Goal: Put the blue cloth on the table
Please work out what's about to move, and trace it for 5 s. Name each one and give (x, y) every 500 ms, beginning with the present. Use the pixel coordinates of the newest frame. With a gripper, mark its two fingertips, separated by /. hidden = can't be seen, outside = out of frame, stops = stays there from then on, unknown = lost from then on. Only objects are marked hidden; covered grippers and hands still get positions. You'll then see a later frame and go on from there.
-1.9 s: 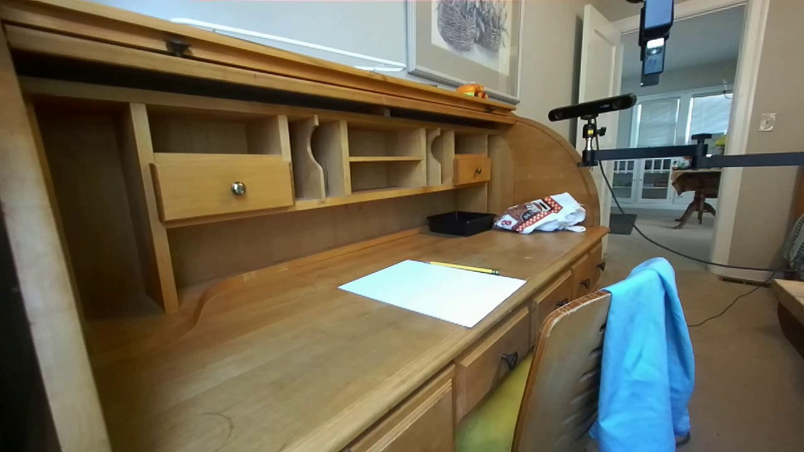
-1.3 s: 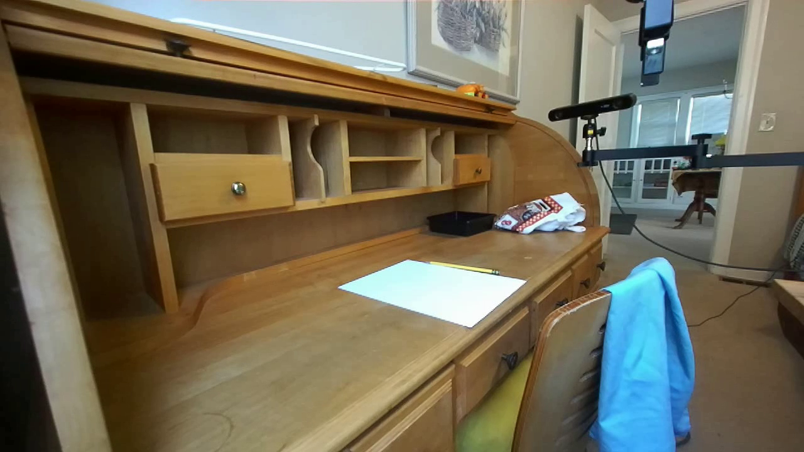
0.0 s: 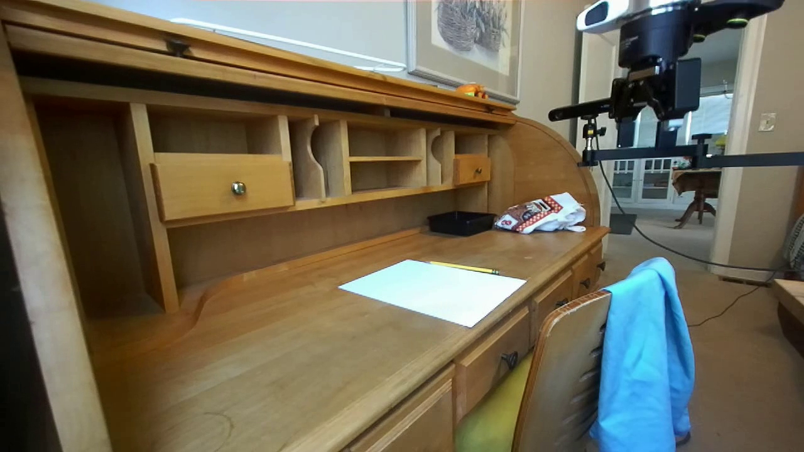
gripper: (625, 147)/(661, 151) (588, 185)/(628, 202) (586, 190)/(626, 207) (583, 214)/(632, 233) (594, 240)/(654, 257) (612, 261)/(660, 274) (633, 275)/(647, 279) (634, 276)/(646, 279) (634, 274)/(646, 277) (622, 257)/(634, 260) (640, 254)/(663, 258)

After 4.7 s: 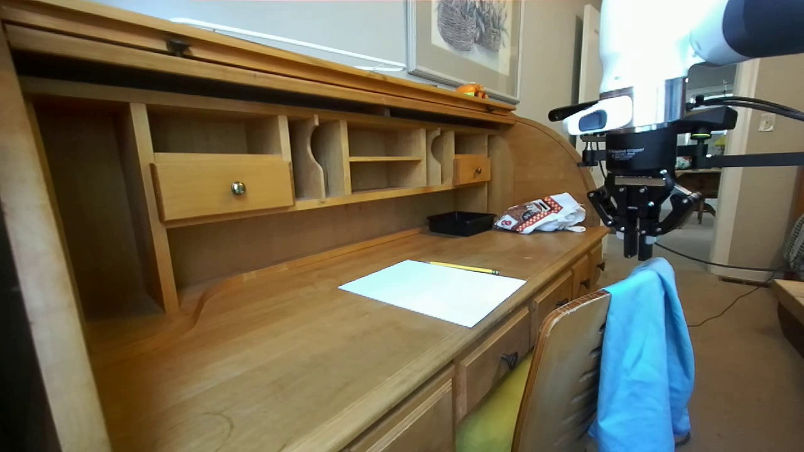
gripper: (630, 255)/(642, 258) (633, 250)/(673, 256) (629, 247)/(704, 250) (625, 239)/(683, 238) (631, 245)/(651, 244) (631, 257)/(655, 257) (631, 267)/(646, 268) (630, 273)/(645, 273) (632, 274)/(647, 274) (635, 278)/(653, 278) (639, 272)/(640, 272)

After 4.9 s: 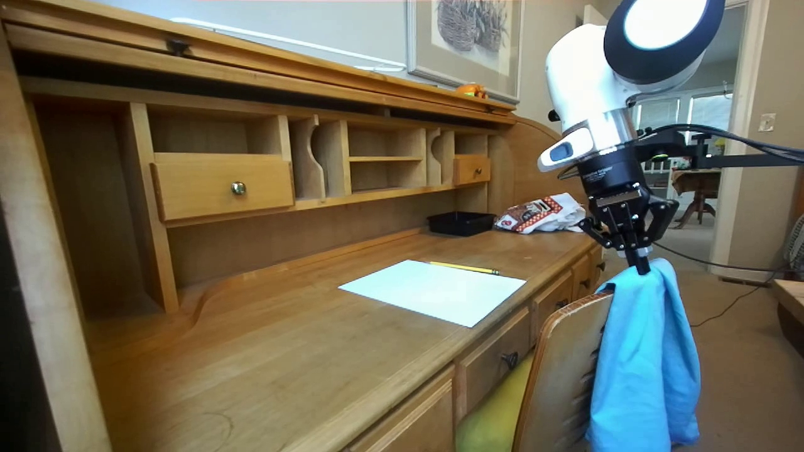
blue cloth: (644, 359) (644, 358) (642, 347) (629, 298) (616, 250) (586, 210) (491, 206) (395, 201) (342, 224) (352, 269) (359, 293)
gripper: (639, 274)/(643, 273) (639, 272)/(641, 272) (643, 246)/(644, 246) (647, 197)/(648, 197) (634, 131)/(635, 131) (584, 34)/(585, 34) outside outside (347, 68)/(347, 68) (336, 143)/(336, 143) (356, 218)/(356, 219)

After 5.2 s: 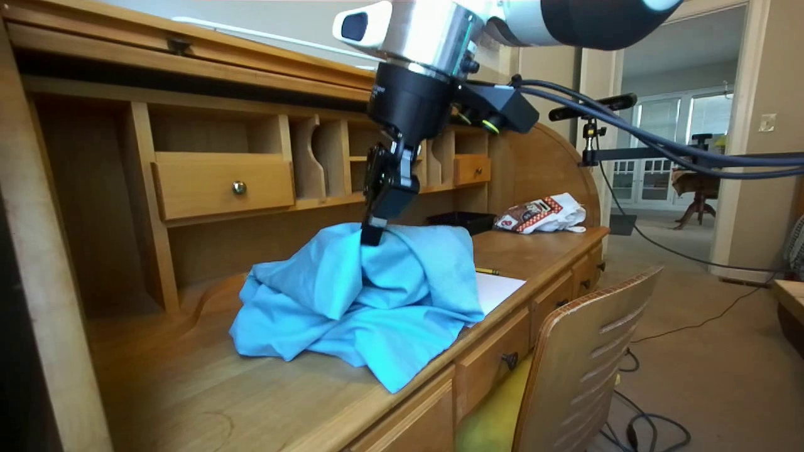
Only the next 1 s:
gripper: (366, 241)/(366, 242) (353, 226)/(358, 242) (380, 152)/(392, 173)

